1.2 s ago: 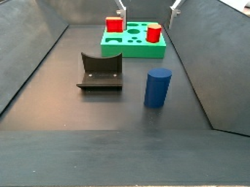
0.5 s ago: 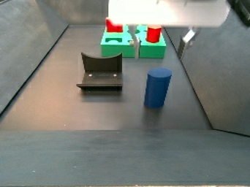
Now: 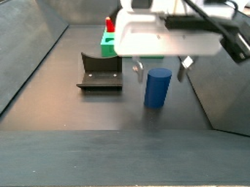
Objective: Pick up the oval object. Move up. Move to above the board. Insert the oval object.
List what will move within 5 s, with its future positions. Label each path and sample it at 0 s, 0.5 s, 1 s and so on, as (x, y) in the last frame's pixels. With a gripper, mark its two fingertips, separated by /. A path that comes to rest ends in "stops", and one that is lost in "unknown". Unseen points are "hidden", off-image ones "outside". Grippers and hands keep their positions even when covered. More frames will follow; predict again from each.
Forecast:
blue oval peg: (157, 88) (158, 87) (160, 87) (162, 82) (169, 61) (177, 39) (186, 14) (183, 1) (172, 2) hidden hidden
gripper: (142, 80)/(176, 79) (152, 82)/(167, 82) (154, 81)/(169, 80) (153, 79)/(168, 79) (158, 62)/(174, 62) (169, 36)/(185, 37) (181, 1)/(199, 3) outside outside outside outside

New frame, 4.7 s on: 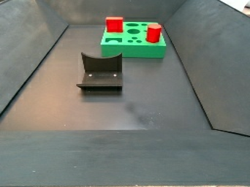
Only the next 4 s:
blue oval peg: hidden hidden hidden (131, 5) (130, 12) (132, 12) (133, 13) (132, 15) (131, 17)
gripper: outside outside outside outside (126, 5)/(135, 6) (127, 6)/(136, 6) (127, 7)/(135, 7) (128, 7)/(136, 8) (126, 18)/(135, 18)

